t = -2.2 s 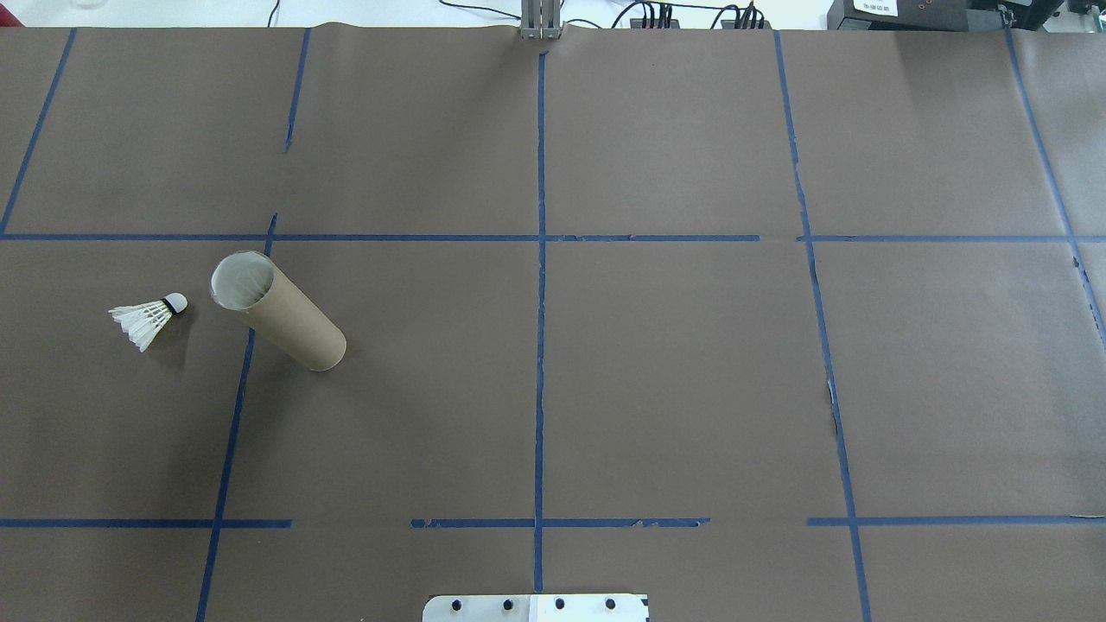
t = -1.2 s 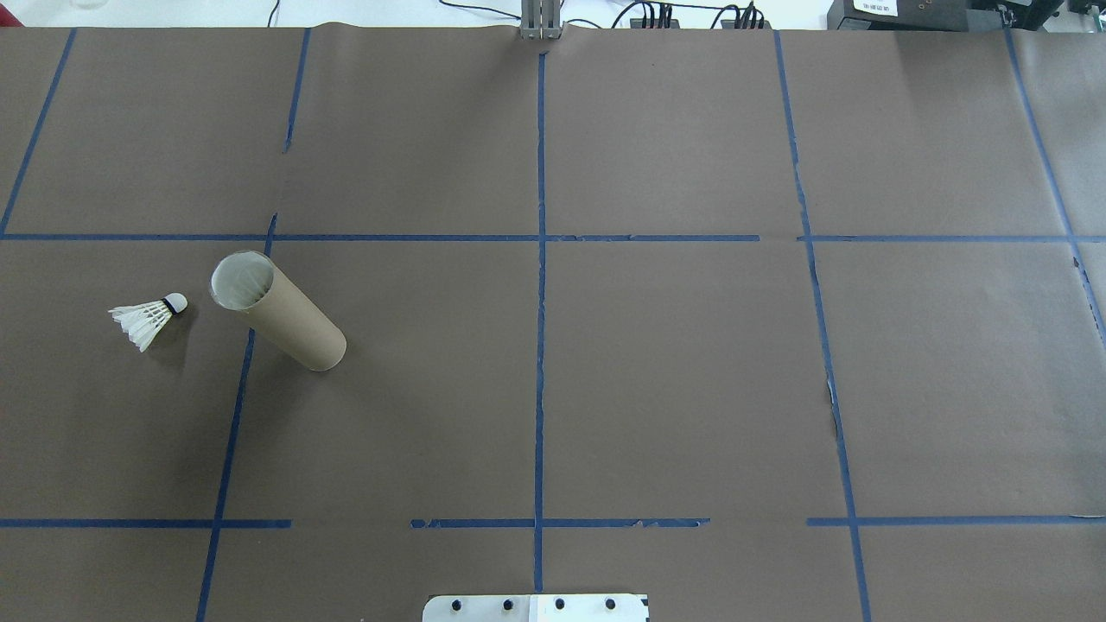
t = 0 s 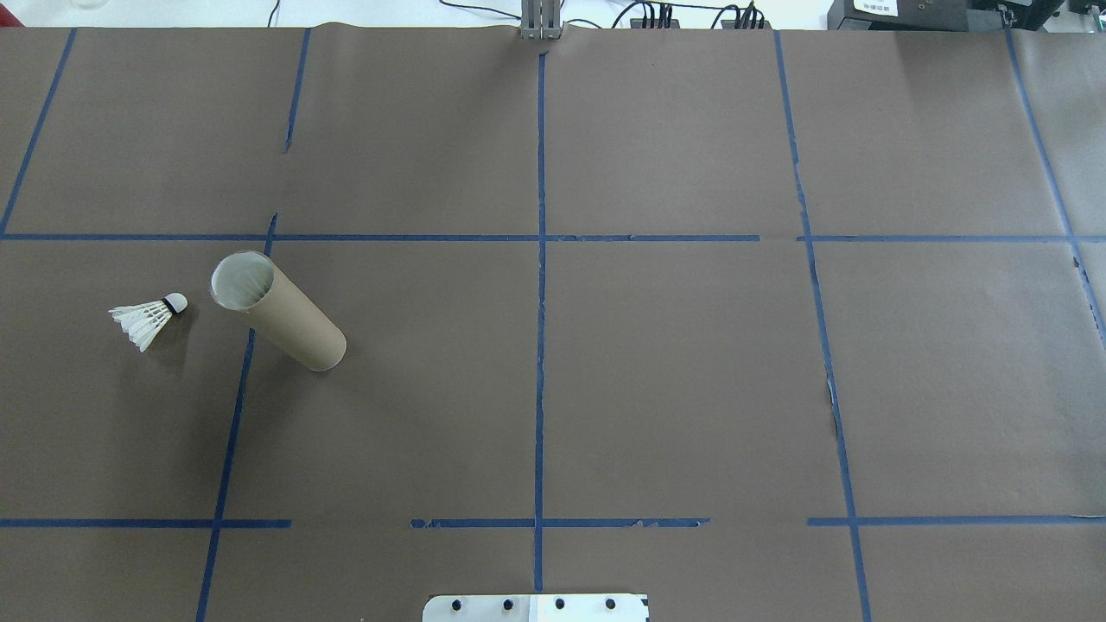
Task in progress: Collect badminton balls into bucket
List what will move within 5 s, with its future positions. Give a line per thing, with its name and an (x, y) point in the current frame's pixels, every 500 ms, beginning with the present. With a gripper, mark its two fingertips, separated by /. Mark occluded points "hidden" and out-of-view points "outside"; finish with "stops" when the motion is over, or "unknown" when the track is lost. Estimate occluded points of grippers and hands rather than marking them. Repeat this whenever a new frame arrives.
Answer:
white feather shuttlecock: (149, 320) (149, 320) (149, 320) (149, 320) (149, 320) (149, 319) (149, 317) (160, 319) (179, 320) (163, 302) (120, 295)
black robot gripper: outside outside (81, 254)/(34, 289) (107, 278)/(71, 316) (134, 287)/(105, 326) (146, 289)/(123, 320) (139, 303)/(134, 309) (153, 305)/(148, 310) (173, 303)/(168, 309) (162, 284)/(156, 290) (125, 278)/(120, 283)

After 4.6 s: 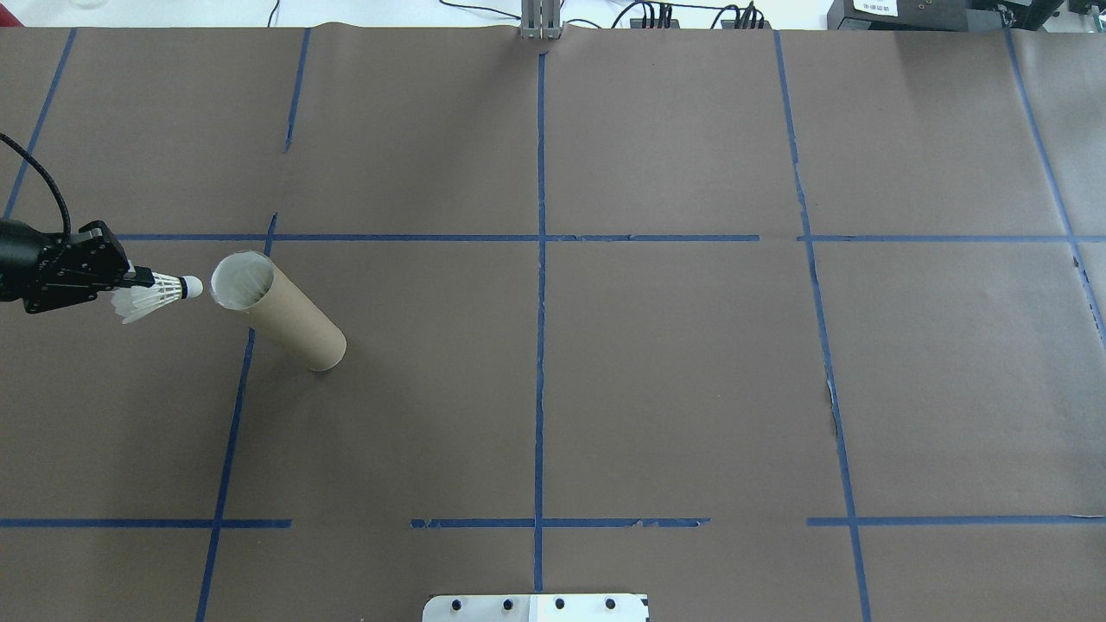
white feather shuttlecock: (154, 295) (109, 295) (122, 258) (172, 244) (190, 265) (196, 274) (205, 269) (227, 275) (244, 282) stops
black robot gripper: (154, 278)/(149, 283) (116, 278)/(111, 283) (142, 243)/(136, 246) (205, 234)/(198, 236) (226, 255)/(219, 257) (234, 265)/(227, 266) (243, 262)/(236, 263) (258, 259)/(219, 263) (279, 252)/(192, 259) (269, 200)/(154, 210) outside

